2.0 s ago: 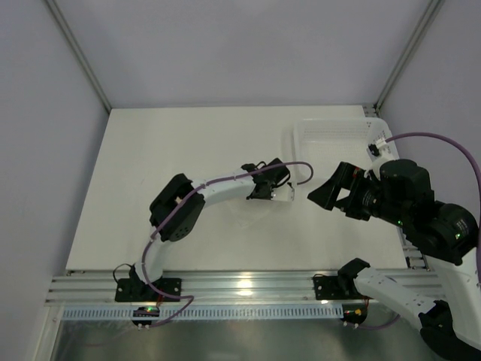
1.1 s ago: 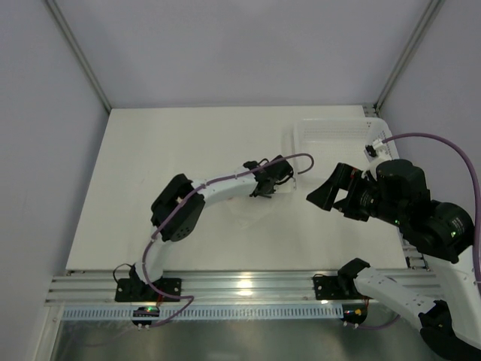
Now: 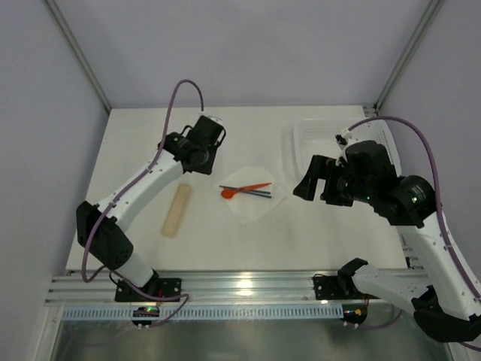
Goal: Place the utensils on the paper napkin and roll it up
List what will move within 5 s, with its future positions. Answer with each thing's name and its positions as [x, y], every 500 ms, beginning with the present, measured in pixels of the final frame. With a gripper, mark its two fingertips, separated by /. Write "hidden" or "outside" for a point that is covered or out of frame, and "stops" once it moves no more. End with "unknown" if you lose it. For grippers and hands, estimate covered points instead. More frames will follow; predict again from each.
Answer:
robot's left gripper: [196, 166]/[205, 168] [176, 177]/[189, 175] [181, 190]/[193, 188] stops
robot's right gripper: [295, 191]/[320, 195] [262, 178]/[275, 177] [240, 185]/[248, 181] [233, 186]/[238, 182] [229, 185]/[232, 182] [228, 190]/[231, 186] [229, 191]/[231, 188] [230, 191]/[232, 189] [232, 189]/[234, 186] [232, 185]/[235, 182] [234, 178]/[238, 174]

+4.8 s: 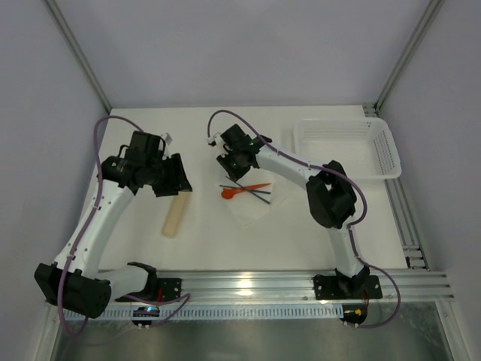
dark chopstick: [248, 190] [248, 190] [248, 190] [247, 191] [250, 180] [250, 172] [246, 171] [246, 174] [248, 175] [250, 171] [251, 164]
robot's left gripper: [179, 193]/[192, 189] [179, 193]/[192, 189] [179, 192]/[191, 189] [178, 192]/[190, 189] [178, 193]/[190, 189] [185, 200]/[193, 197] [186, 200]/[194, 197] [188, 203]/[195, 200] [223, 193]/[223, 193] [237, 191]/[237, 191] [241, 210]/[241, 210]
robot's right gripper: [233, 179]/[236, 175] [234, 182]/[238, 178] [234, 185]/[237, 182] [235, 185]/[237, 184] [239, 172]/[239, 172] [240, 164]/[240, 164] [233, 164]/[233, 164] [235, 170]/[235, 170] [236, 169]/[236, 169] [240, 161]/[240, 161] [240, 156]/[240, 156]

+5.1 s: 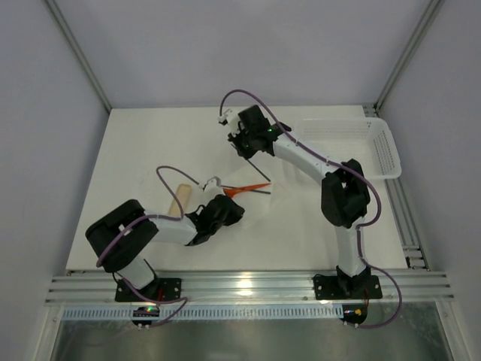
dark chopstick: [251, 162] [247, 162] [244, 167] [242, 168] [244, 172] [246, 177] [248, 182] [250, 186] stops
robot's right gripper: [239, 154]/[239, 154] [235, 155]/[235, 155] [233, 160]/[233, 160] [231, 162]/[231, 162] [232, 167]/[232, 167] [232, 175]/[232, 175] [233, 176]/[233, 176] [237, 179]/[237, 179] [238, 180]/[238, 180] [236, 182]/[238, 179] [235, 183]/[237, 179]

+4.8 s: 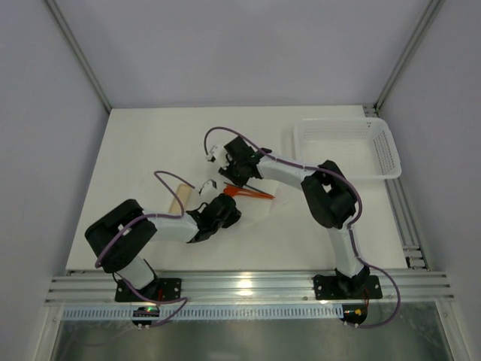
robot's left gripper: [240, 212]/[240, 212] [239, 212]/[239, 212] [239, 212]/[239, 212] [239, 212]/[239, 212] [240, 212]/[240, 212] [240, 212]/[240, 212] [239, 212]/[239, 212] [235, 208]/[237, 206] [222, 194]/[222, 194] [230, 201]/[230, 201] [238, 204]/[238, 204]
robot's right gripper: [235, 184]/[238, 179] [235, 178]/[235, 178] [234, 176]/[234, 176] [233, 177]/[233, 177] [233, 180]/[233, 180] [234, 182]/[234, 182] [237, 181]/[237, 181] [232, 163]/[232, 163] [253, 175]/[253, 175] [260, 190]/[260, 190] [264, 193]/[264, 193]

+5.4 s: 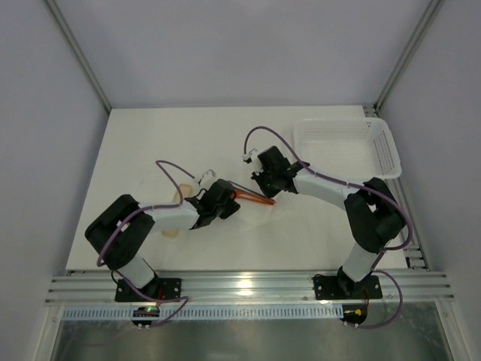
robot's left gripper: [239, 205]/[239, 205] [239, 207]/[239, 207] [239, 207]/[239, 207] [239, 207]/[239, 207] [239, 207]/[239, 207] [239, 207]/[239, 207] [239, 207]/[239, 207] [238, 204]/[240, 203] [232, 192]/[232, 192] [225, 197]/[225, 197] [229, 216]/[229, 216]
robot's right gripper: [264, 193]/[264, 193] [266, 195]/[266, 195] [268, 196]/[268, 196] [268, 197]/[268, 197] [268, 197]/[268, 197] [266, 199]/[266, 199] [266, 200]/[266, 200] [269, 195]/[269, 195] [278, 180]/[278, 180] [285, 195]/[285, 195] [255, 192]/[255, 192]

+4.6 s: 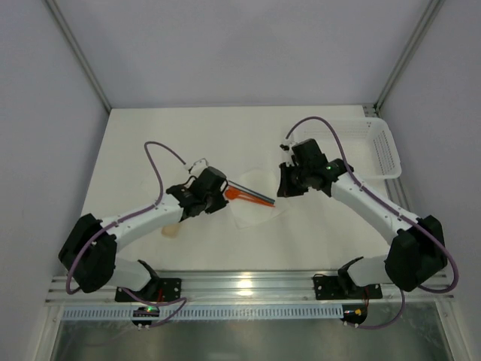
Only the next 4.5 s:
robot's left gripper: [225, 202]/[225, 202] [236, 212]/[236, 212] [231, 207]/[231, 207] [239, 208]/[239, 208] stops
robot's right gripper: [278, 195]/[278, 195] [249, 193]/[249, 193] [247, 194]/[247, 194] [243, 188]/[243, 188] [244, 191]/[244, 191] [243, 194]/[243, 194] stops

